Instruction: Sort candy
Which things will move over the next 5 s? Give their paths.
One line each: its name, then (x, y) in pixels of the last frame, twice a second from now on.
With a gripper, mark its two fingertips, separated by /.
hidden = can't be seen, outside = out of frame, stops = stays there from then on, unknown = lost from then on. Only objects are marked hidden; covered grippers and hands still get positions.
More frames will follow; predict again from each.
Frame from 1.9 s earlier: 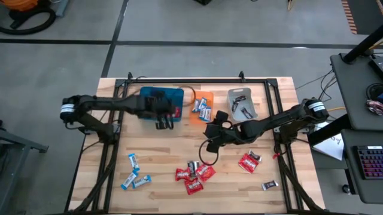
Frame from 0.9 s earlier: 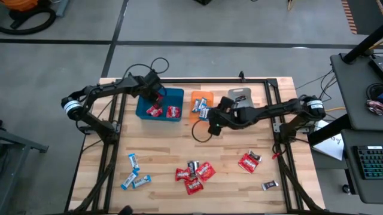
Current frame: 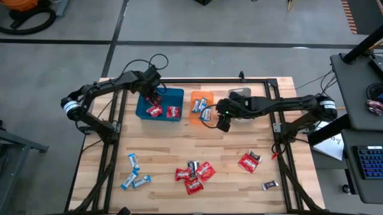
robot's left gripper: (151, 95)/(155, 99) (160, 93)/(164, 98) (179, 116)/(180, 123) (176, 129)/(176, 136) (176, 129)/(177, 135) (177, 129)/(178, 135) (176, 129)/(177, 135) (170, 129)/(172, 135) (159, 134)/(162, 140) (152, 140)/(157, 145) (140, 151)/(146, 154)
robot's right gripper: (218, 115)/(221, 108) (232, 122)/(236, 116) (241, 138)/(245, 132) (250, 147)/(254, 141) (250, 156)/(254, 151) (251, 156)/(253, 153) (246, 148)/(246, 148) (231, 110)/(231, 110) (237, 97)/(237, 97) (234, 98)/(237, 94) (232, 98)/(238, 93)

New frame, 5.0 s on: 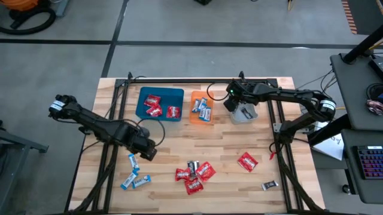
blue and white candy bar: (133, 162) (133, 162) (134, 162) (139, 160) (160, 147) (180, 134) (190, 118) (200, 102) hidden hidden hidden
robot's left gripper: (140, 151)/(146, 154) (127, 156)/(134, 158) (132, 160)/(138, 162) (136, 160)/(139, 161) (150, 156)/(151, 157) (180, 134)/(180, 136) (198, 102)/(199, 103) (201, 99)/(202, 100) (201, 98)/(203, 102) (204, 102)/(206, 106) (209, 108)/(210, 113)
robot's right gripper: (232, 98)/(238, 93) (232, 98)/(238, 93) (232, 98)/(238, 93) (232, 99)/(238, 94) (232, 99)/(237, 94) (219, 104)/(223, 98) (221, 103)/(225, 97) (223, 120)/(226, 113) (235, 137)/(238, 130) (243, 145)/(248, 140) (246, 158)/(252, 154)

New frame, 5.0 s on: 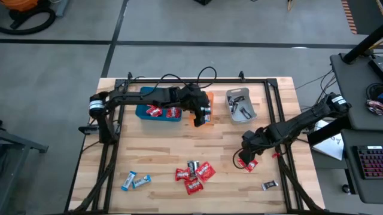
red candy packet: (248, 162) (248, 162) (247, 161) (244, 153) (226, 133) hidden hidden (220, 119) stops
robot's left gripper: (209, 108)/(210, 113) (205, 111)/(205, 117) (191, 118)/(191, 124) (189, 121)/(189, 127) (197, 123)/(196, 129) (208, 122)/(208, 127) (206, 115)/(208, 120) (204, 115)/(205, 120) (194, 108)/(195, 114) stops
robot's right gripper: (246, 158)/(252, 154) (246, 164)/(251, 159) (246, 160)/(247, 158) (242, 153)/(242, 153) (226, 129)/(226, 129) (218, 112)/(218, 112) (217, 112)/(217, 112) (217, 121)/(217, 121) stops

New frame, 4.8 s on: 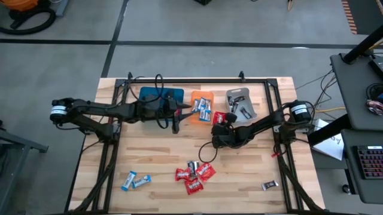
dark brown and silver candy bar: (230, 102) (230, 101) (231, 100) (231, 97) (232, 94) hidden (233, 97) hidden (235, 102) stops
robot's right gripper: (217, 123)/(217, 123) (217, 122)/(217, 122) (217, 124)/(217, 124) (212, 129)/(212, 129) (218, 136)/(218, 136) (241, 103)/(241, 103) (243, 114)/(243, 114) (236, 117)/(236, 117) (226, 118)/(226, 118) (218, 130)/(218, 130) (217, 132)/(217, 132)

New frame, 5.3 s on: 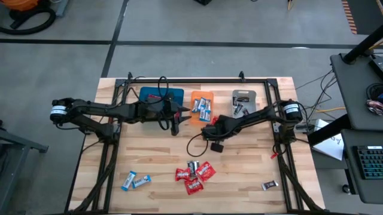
red candy packet: (217, 124) (217, 125) (215, 127) (213, 138) (212, 142) stops
robot's left gripper: (190, 111)/(191, 117) (190, 113)/(191, 119) (191, 116)/(191, 122) (191, 116)/(191, 122) (195, 131)/(195, 137) (205, 139)/(205, 140) (206, 142)/(206, 142) stops
robot's right gripper: (217, 136)/(217, 136) (216, 137)/(216, 137) (217, 128)/(217, 128) (212, 144)/(212, 144) (219, 139)/(219, 139) (232, 139)/(232, 139) (230, 139)/(230, 139) (224, 141)/(226, 139) (217, 146)/(223, 140) (213, 144)/(218, 138) (210, 140)/(213, 136)

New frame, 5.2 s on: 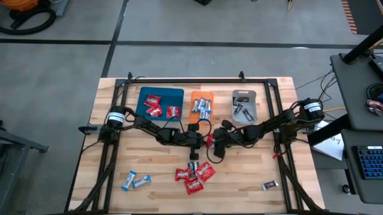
red candy packet: (212, 142) (212, 142) (212, 142) (211, 144) (207, 141) (194, 125) (187, 109) (192, 110) (198, 110) stops
robot's left gripper: (205, 144)/(205, 144) (205, 144)/(205, 144) (205, 144)/(205, 144) (204, 143)/(204, 143) (199, 137)/(199, 137) (183, 128)/(183, 128) (162, 124)/(162, 124) (155, 133)/(155, 133) (155, 136)/(155, 136) (158, 135)/(158, 135) (159, 133)/(159, 133)
robot's right gripper: (210, 141)/(212, 135) (212, 145)/(215, 133) (212, 148)/(215, 136) (213, 144)/(214, 140) (211, 139)/(211, 139) (197, 123)/(197, 123) (186, 104)/(186, 104) (175, 104)/(175, 104) (192, 105)/(192, 105) (203, 105)/(203, 101) (200, 109)/(200, 101)

